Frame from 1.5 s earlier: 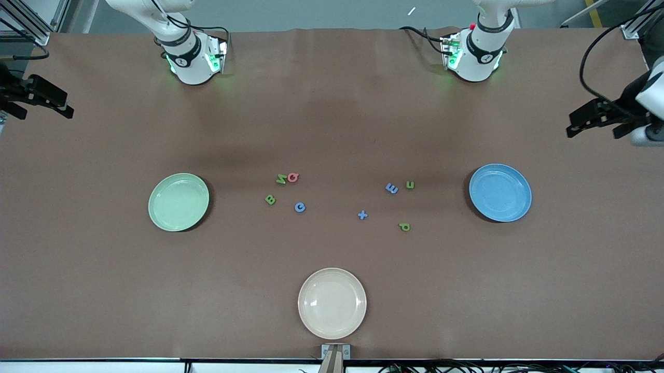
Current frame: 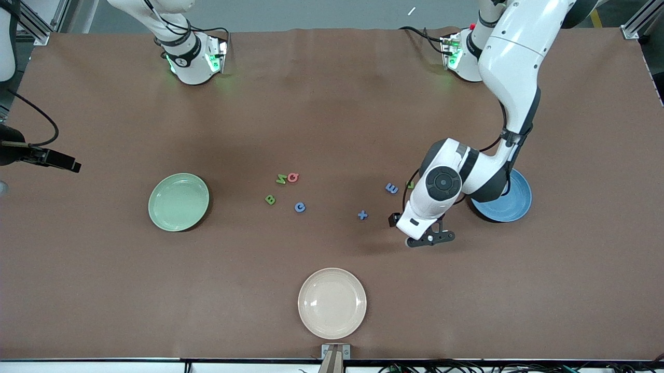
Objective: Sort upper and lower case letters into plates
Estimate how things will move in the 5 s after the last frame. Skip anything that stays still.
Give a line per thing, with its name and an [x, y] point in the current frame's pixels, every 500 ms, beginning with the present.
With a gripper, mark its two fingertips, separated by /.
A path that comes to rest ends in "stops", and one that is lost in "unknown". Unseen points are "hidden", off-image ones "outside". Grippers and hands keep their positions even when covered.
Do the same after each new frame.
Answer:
robot's left gripper: [398, 226]/[425, 221] [393, 229]/[418, 225] [392, 227]/[411, 225] [394, 228]/[410, 226] [397, 228]/[408, 227] [402, 231]/[412, 229] [446, 225]/[457, 224] [485, 202]/[496, 202] [497, 187]/[508, 188] [491, 185]/[501, 186] [492, 182]/[502, 183]
robot's right gripper: [44, 163]/[79, 169] [84, 187]/[110, 201] [170, 200]/[191, 219] [216, 200]/[236, 218] [238, 196]/[258, 212] [254, 198]/[271, 212] [259, 199]/[274, 212] [264, 197]/[278, 209] [268, 200]/[275, 206] [248, 205]/[255, 211] [200, 205]/[208, 211]

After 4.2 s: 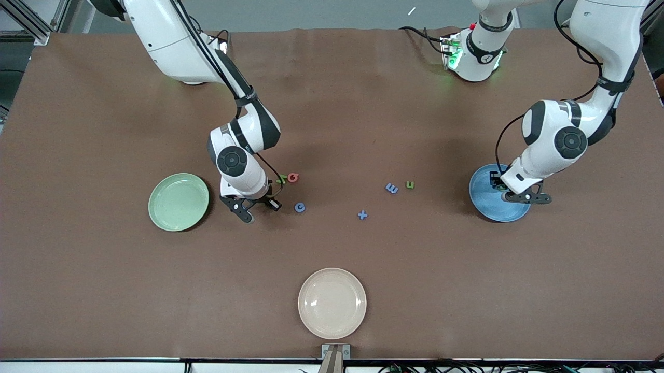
robot's left gripper: [494, 186]/[505, 187] [491, 184]/[501, 186] [492, 181]/[502, 183] [488, 182]/[508, 185] [465, 193]/[493, 196] [408, 201]/[435, 196] [367, 214]/[388, 200] [356, 222]/[377, 207] [355, 223]/[374, 209] [358, 222]/[371, 212] [359, 220]/[369, 213]
robot's right gripper: [268, 200]/[275, 206] [233, 205]/[240, 211] [193, 203]/[202, 208] [187, 200]/[194, 205] [187, 198]/[195, 203] [187, 198]/[195, 203] [179, 192]/[201, 205] [199, 194]/[220, 211] [224, 195]/[242, 215] [232, 196]/[247, 217] [261, 181]/[273, 205]

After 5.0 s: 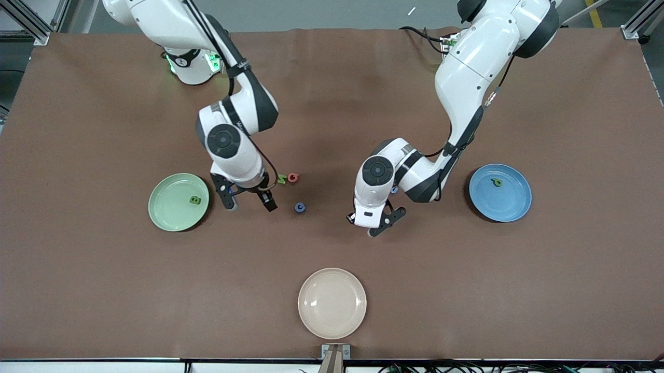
blue letter G: [300, 207] [300, 207] hidden hidden hidden hidden hidden [235, 210] [198, 195] [173, 186] [177, 189]
robot's left gripper: [359, 220]/[369, 213] [357, 217]/[363, 213] [362, 220]/[368, 215] [403, 221]/[410, 217] [466, 200]/[474, 198] [499, 197]/[507, 196] [503, 196]/[511, 195] [503, 196]/[514, 196] [482, 193]/[510, 194] [438, 186]/[466, 184] [403, 182]/[430, 180]
robot's right gripper: [261, 181]/[273, 205] [279, 193]/[287, 217] [280, 214]/[286, 239] [296, 202]/[301, 227] [297, 202]/[301, 223] [300, 206]/[303, 218] [292, 205]/[294, 214] [232, 206]/[236, 216] [186, 181]/[191, 189] [169, 185]/[174, 193] [177, 187]/[181, 194]

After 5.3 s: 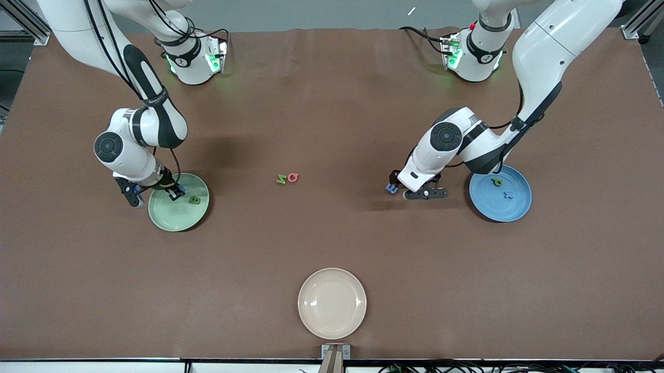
green letter N: [281, 179] [281, 179] [281, 179] [281, 179] [281, 179] [281, 179] [281, 180] [278, 184] [250, 190] [208, 197] [177, 199]
robot's left gripper: [397, 185]/[421, 184] [401, 187]/[420, 187] [406, 188]/[417, 188] [408, 190]/[415, 189] [429, 200]/[436, 199] [469, 200]/[477, 200] [490, 200]/[498, 200] [489, 200]/[497, 200] [489, 200]/[498, 201] [485, 201]/[506, 202] [477, 199]/[506, 200]
robot's right gripper: [177, 188]/[182, 195] [171, 179]/[184, 199] [206, 177]/[215, 202] [255, 178]/[255, 204] [274, 173]/[272, 198] [284, 169]/[282, 192] [283, 174]/[282, 190] [279, 181]/[278, 190] [252, 185]/[252, 194] [204, 194]/[207, 203] [175, 196]/[178, 205]

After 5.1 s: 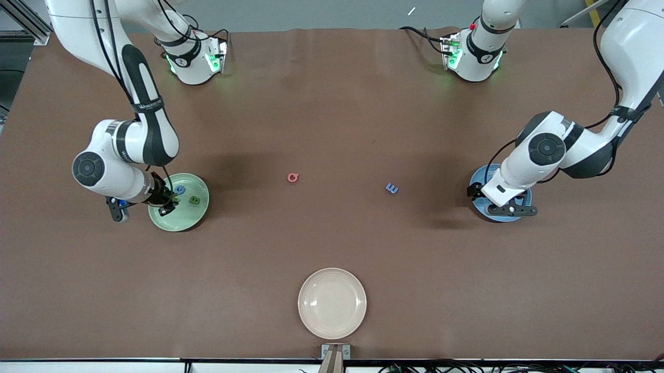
robot's left gripper: [474, 199]/[503, 200] [427, 197]/[455, 193] [396, 194]/[423, 190] [385, 199]/[407, 183] [384, 202]/[399, 183] [385, 199]/[395, 185] [385, 196]/[394, 186] [387, 194]/[391, 189] [389, 199]/[393, 193] [408, 205]/[414, 201] [454, 203]/[462, 201]
robot's right gripper: [173, 196]/[176, 204] [161, 199]/[164, 207] [163, 200]/[167, 209] [164, 201]/[167, 209] [162, 195]/[170, 216] [190, 195]/[198, 222] [251, 189]/[258, 214] [278, 179]/[289, 201] [284, 171]/[296, 191] [288, 169]/[299, 184] [290, 174]/[295, 182]

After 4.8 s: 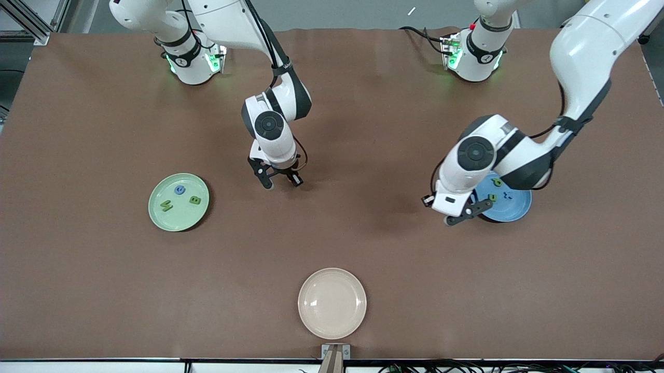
robot's left gripper: [437, 204]/[444, 200] [477, 201]/[485, 199] [506, 193]/[514, 192] [510, 192]/[518, 190] [510, 189]/[518, 188] [507, 187]/[514, 186] [505, 187]/[516, 185] [498, 194]/[526, 189] [498, 202]/[526, 198] [501, 209]/[530, 205] [493, 212]/[520, 210]
robot's right gripper: [290, 173]/[297, 183] [282, 180]/[287, 188] [223, 194]/[229, 203] [170, 198]/[177, 206] [167, 202]/[173, 210] [178, 205]/[183, 213] [179, 204]/[185, 212] [179, 202]/[185, 210] [179, 201]/[185, 209] [178, 195]/[192, 215] [137, 204]/[163, 218]

